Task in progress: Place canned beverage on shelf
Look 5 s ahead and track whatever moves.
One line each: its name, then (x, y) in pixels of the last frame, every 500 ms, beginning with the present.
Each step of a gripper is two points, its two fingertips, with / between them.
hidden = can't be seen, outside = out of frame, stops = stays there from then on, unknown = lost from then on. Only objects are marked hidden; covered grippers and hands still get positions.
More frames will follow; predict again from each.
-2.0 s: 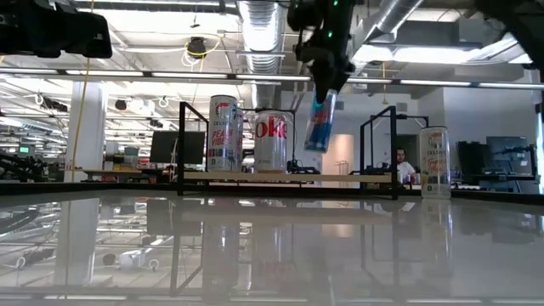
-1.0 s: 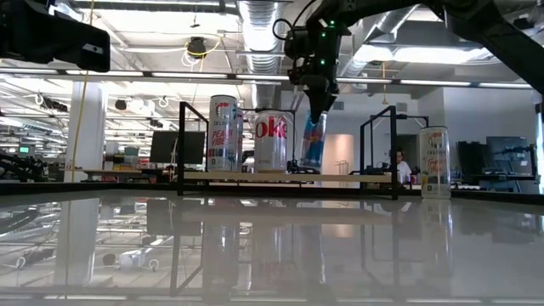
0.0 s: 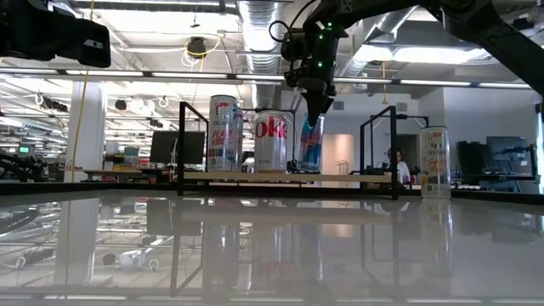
robot's left gripper: (90, 25)/(90, 25) (90, 26)/(90, 26) (91, 26)/(91, 26) (91, 26)/(91, 26) (90, 26)/(90, 26) (91, 27)/(91, 27) (91, 27)/(91, 27) (91, 27)/(91, 27) (99, 4)/(99, 4) outside outside
robot's right gripper: (311, 125)/(316, 125) (311, 125)/(316, 125) (311, 125)/(316, 125) (313, 125)/(317, 125) (315, 133)/(319, 133) (315, 134)/(320, 134) (321, 134)/(326, 133) (323, 113)/(330, 112) (324, 3)/(329, 23) outside (352, 59)/(343, 65)

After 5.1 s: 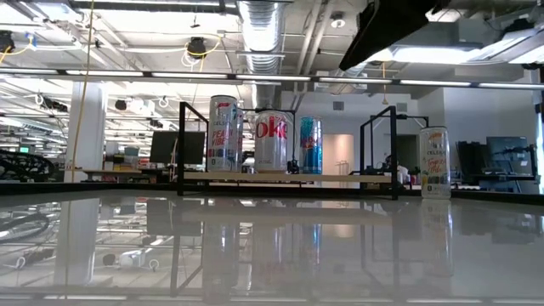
blue Red Bull can: hidden hidden hidden hidden hidden hidden (157, 94) (164, 101) (177, 119) (192, 142) (198, 150)
robot's left gripper: outside outside outside outside outside outside (140, 55)/(103, 40) (171, 87)/(148, 78) (195, 107)/(170, 99) (203, 128)/(177, 120) (212, 127)/(186, 120)
robot's right gripper: (349, 64)/(342, 70) (324, 59)/(319, 63) (323, 65)/(314, 69) (317, 67)/(307, 72) (313, 68)/(303, 73) (355, 80)/(347, 97) (427, 42)/(419, 79) (426, 51)/(430, 88) (353, 66)/(366, 101) (337, 78)/(348, 100) (325, 97)/(333, 105)

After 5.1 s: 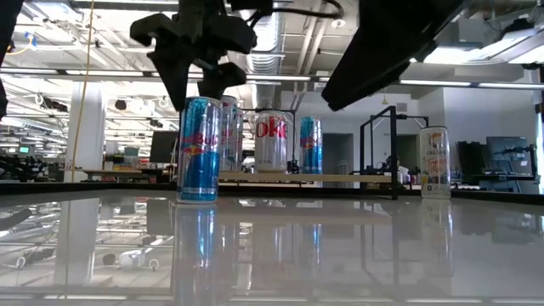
blue Red Bull can: (199, 150) (199, 150) (199, 150) (199, 150) (199, 150) (199, 150) (199, 150) (240, 127) (304, 87) (309, 120) (311, 140)
robot's left gripper: (209, 121)/(182, 113) (174, 88)/(151, 72) (144, 69)/(124, 55) (156, 67)/(146, 55) (168, 94)/(169, 91) (167, 98)/(169, 98) (167, 98)/(169, 98) (166, 102)/(167, 103) stops
robot's right gripper: (322, 102)/(329, 111) (303, 109)/(314, 118) (259, 67)/(276, 89) (213, 37)/(238, 62) (181, 74)/(210, 92) (182, 99)/(214, 112) (183, 106)/(215, 119) (200, 72)/(220, 85) (293, 51)/(303, 62) (303, 89)/(311, 98) (299, 111)/(307, 118)

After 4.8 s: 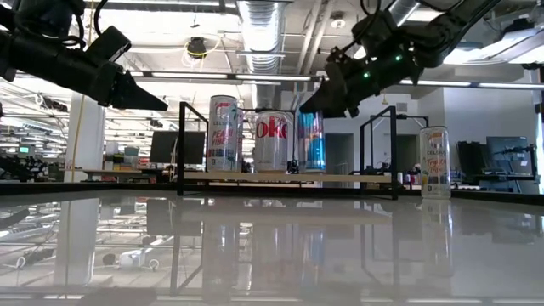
robot's right gripper: (299, 110)/(307, 116) (300, 113)/(307, 118) (299, 113)/(309, 119) (300, 115)/(310, 119) (302, 118)/(312, 120) (311, 95)/(320, 101) (365, 69)/(387, 72) (414, 112)/(443, 108) (423, 132)/(452, 126) (419, 137)/(450, 134) (420, 129)/(450, 127)

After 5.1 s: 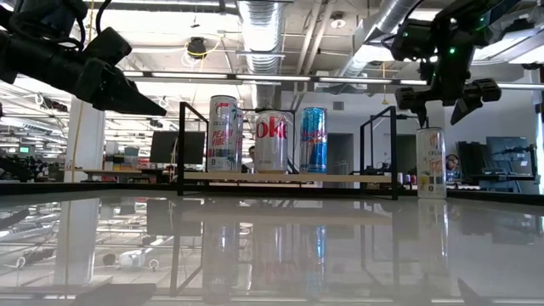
white Celsius Tropical Vibe can: (431, 163) (432, 163) (433, 163) (438, 163) (437, 162) (412, 136) (380, 105) (355, 84) (352, 107) (349, 130) (348, 139)
robot's right gripper: (420, 126)/(450, 124) (408, 119)/(437, 118) (418, 132)/(448, 129) (425, 148)/(455, 144) (421, 148)/(448, 143) (411, 138)/(433, 135) (382, 56)/(403, 54) (344, 68)/(364, 68) (337, 97)/(356, 98) (341, 116)/(360, 116) (341, 122)/(360, 122)

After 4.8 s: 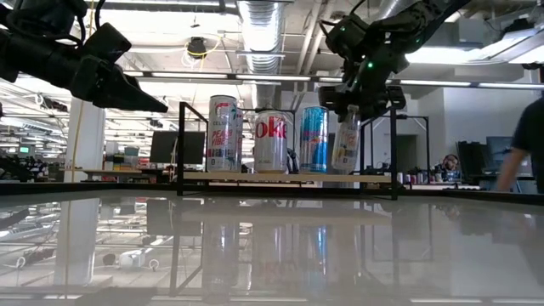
robot's right gripper: (340, 123)/(359, 123) (340, 122)/(360, 122) (333, 116)/(351, 116) (335, 120)/(353, 120) (337, 121)/(354, 120) (337, 120)/(355, 120) (336, 120)/(355, 120) (333, 119)/(356, 119) (331, 114)/(353, 114) (325, 98)/(347, 99) (328, 107)/(350, 109)

